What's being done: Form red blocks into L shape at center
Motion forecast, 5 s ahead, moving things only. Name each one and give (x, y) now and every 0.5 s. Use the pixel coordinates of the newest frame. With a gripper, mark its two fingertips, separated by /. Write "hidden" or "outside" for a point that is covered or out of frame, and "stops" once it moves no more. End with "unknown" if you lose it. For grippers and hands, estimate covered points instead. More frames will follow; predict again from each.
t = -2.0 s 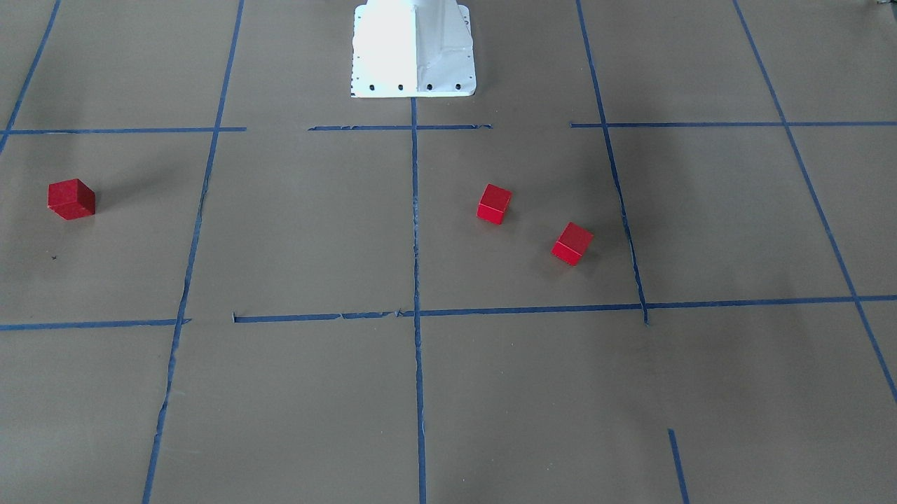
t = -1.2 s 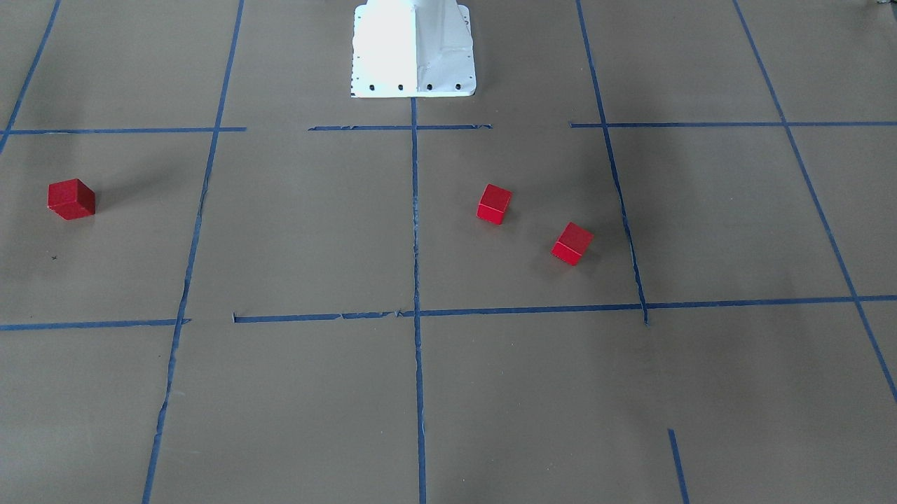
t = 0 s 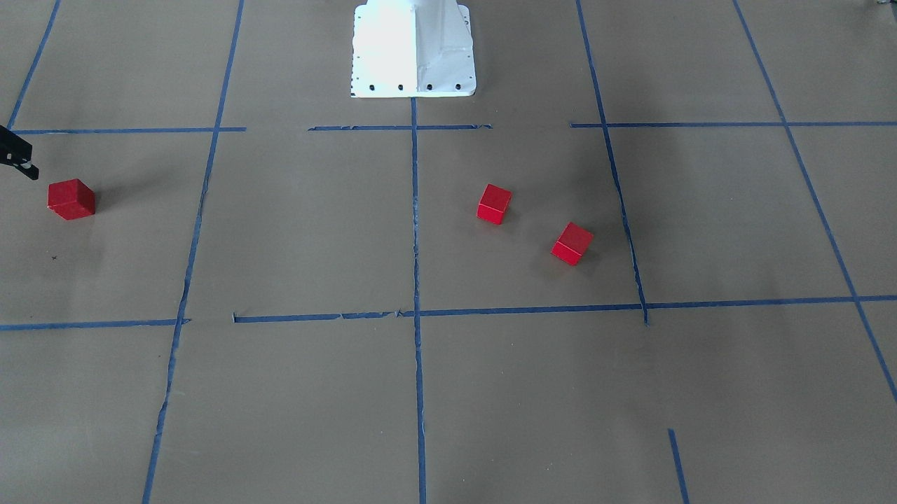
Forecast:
red cube: (71, 199) (71, 199) (71, 199) (74, 198) (82, 196) (90, 193) (205, 184) (285, 183) (344, 187) (402, 192) (408, 191)
robot's right gripper: (34, 177)/outside (79, 177)/(26, 189) (87, 179)/(36, 191) (89, 185)/(39, 196) (92, 194)/(45, 205) (106, 190)/(77, 198) (212, 183)/(185, 193) (333, 164)/(306, 172) (391, 178)/(364, 183) (422, 194)/(394, 196) (427, 194)/(400, 195)

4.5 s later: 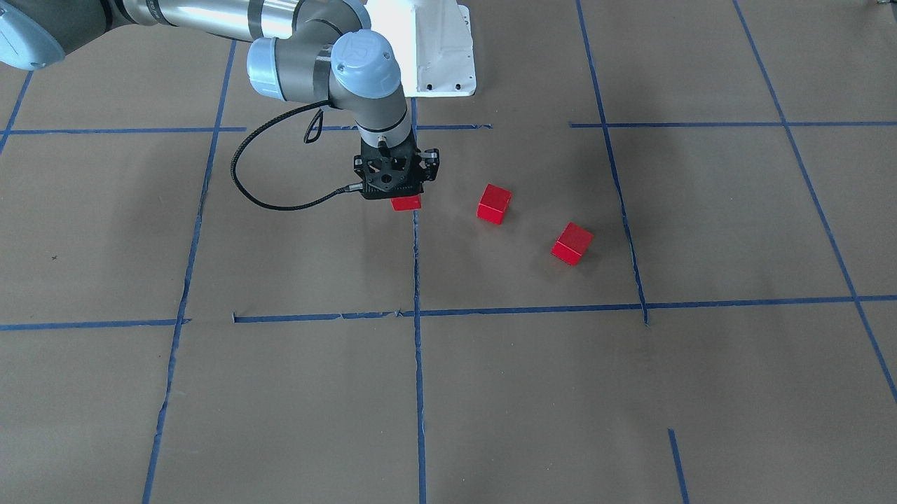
robot's left gripper: outside outside outside outside outside/(893, 134) (861, 167)/(815, 157) (732, 188)/(688, 170) (627, 191)/(582, 171) (548, 184)/(503, 166) (520, 186)/(475, 171) (517, 198)/(473, 183)
robot's right gripper: (422, 194)/(395, 196) (427, 194)/(400, 195) (428, 193)/(401, 194) (436, 193)/(396, 194) (436, 195)/(389, 197) (386, 179)/(335, 182) (306, 186)/(254, 187) (257, 193)/(203, 195) stops

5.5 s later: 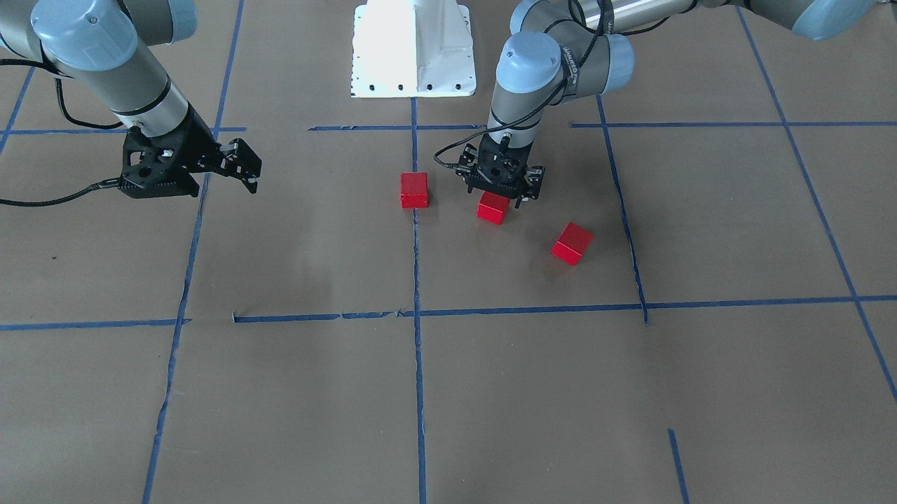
red cube: (493, 204) (484, 215) (449, 229) (428, 231) (423, 227) (418, 223) (416, 219) (414, 216) (414, 212) (414, 207) (415, 204)
robot's left gripper: (514, 207)/(473, 194) (503, 220)/(477, 212) (468, 236)/(440, 230) (432, 240)/(404, 240) (431, 230)/(403, 233) (429, 227)/(402, 229) (428, 224)/(401, 226) (427, 220)/(400, 221) (433, 215)/(405, 216) (429, 211)/(402, 212) (428, 209)/(399, 210)

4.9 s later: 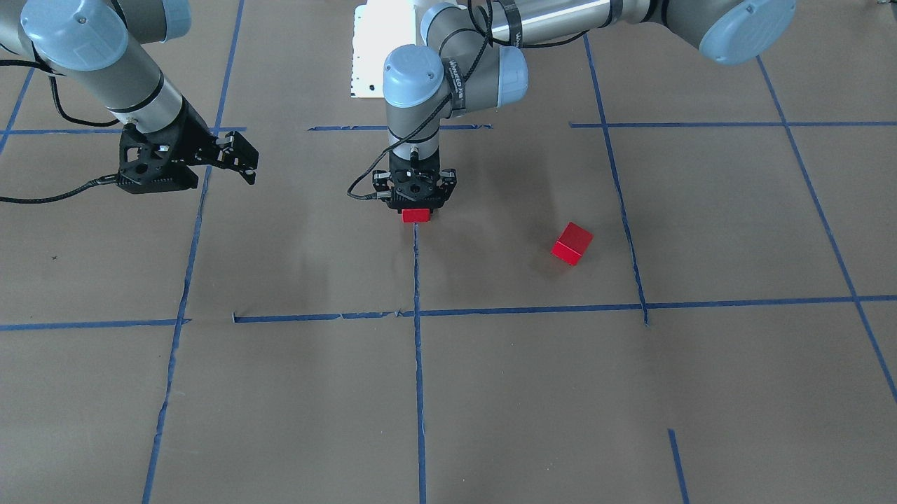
red cube: (572, 244) (572, 244) (572, 244) (572, 244) (572, 244) (572, 244) (570, 244) (569, 245) (549, 236) (525, 221) (493, 189)
robot's left gripper: (427, 209)/(400, 210) (433, 203)/(387, 204) (464, 208)/(415, 206) (553, 241)/(503, 230) (599, 251)/(551, 233) (602, 252)/(554, 236) (599, 252)/(553, 235) (589, 248)/(546, 231) (567, 244)/(540, 234) (537, 223)/(508, 223) (497, 176)/(477, 191)

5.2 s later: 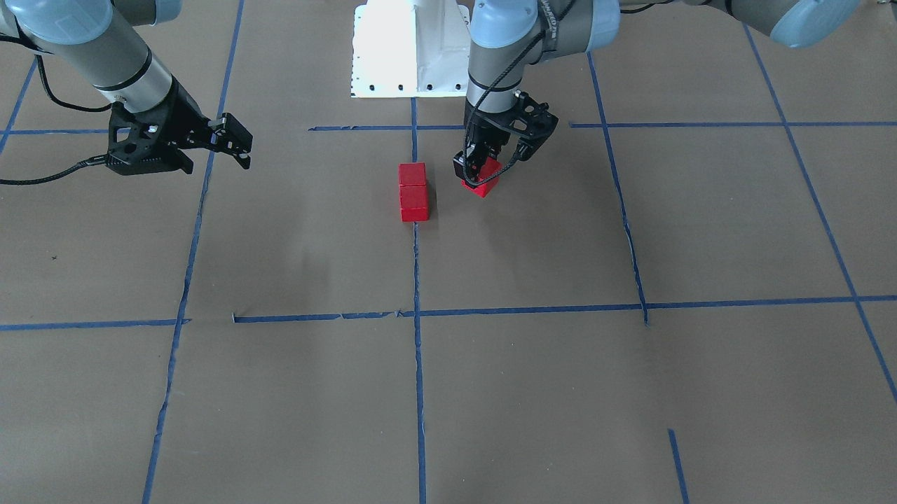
red cube: (481, 176) (474, 173) (461, 180) (451, 189) (443, 194) (444, 197) (444, 201) stops
robot's left gripper: (484, 164)/(470, 183) (472, 164)/(469, 186) (458, 172)/(459, 194) (449, 180)/(450, 202) (441, 187)/(442, 209) (442, 189)/(442, 211) (440, 194)/(441, 216) (441, 194)/(442, 217) (436, 183)/(438, 220) (432, 176)/(429, 214) (462, 154)/(444, 188)
robot's right gripper: (246, 166)/(194, 171) (246, 165)/(194, 169) (246, 165)/(193, 169) (246, 165)/(193, 169) (245, 165)/(193, 169) (246, 165)/(193, 169) (246, 164)/(194, 168) (246, 164)/(194, 168) (246, 164)/(194, 168) (246, 163)/(193, 168) (210, 171)/(156, 172)

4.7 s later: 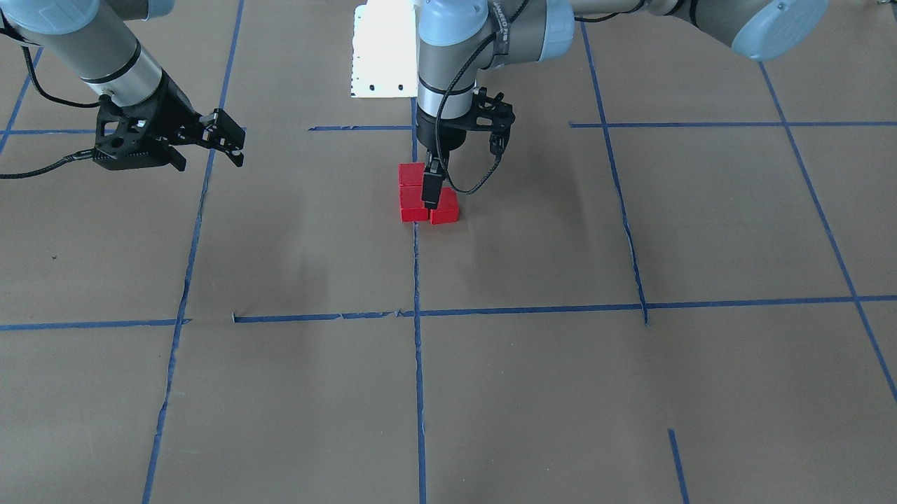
robot's left gripper: (438, 171)/(431, 209) (478, 144)/(452, 173) (562, 138)/(520, 152) (692, 158)/(640, 162) (847, 164)/(788, 157) outside outside outside outside/(891, 136) outside/(888, 130) outside/(890, 132)
robot's right gripper: (240, 164)/(187, 168) (185, 176)/(131, 175) (100, 178)/(48, 173) outside outside outside outside outside stops

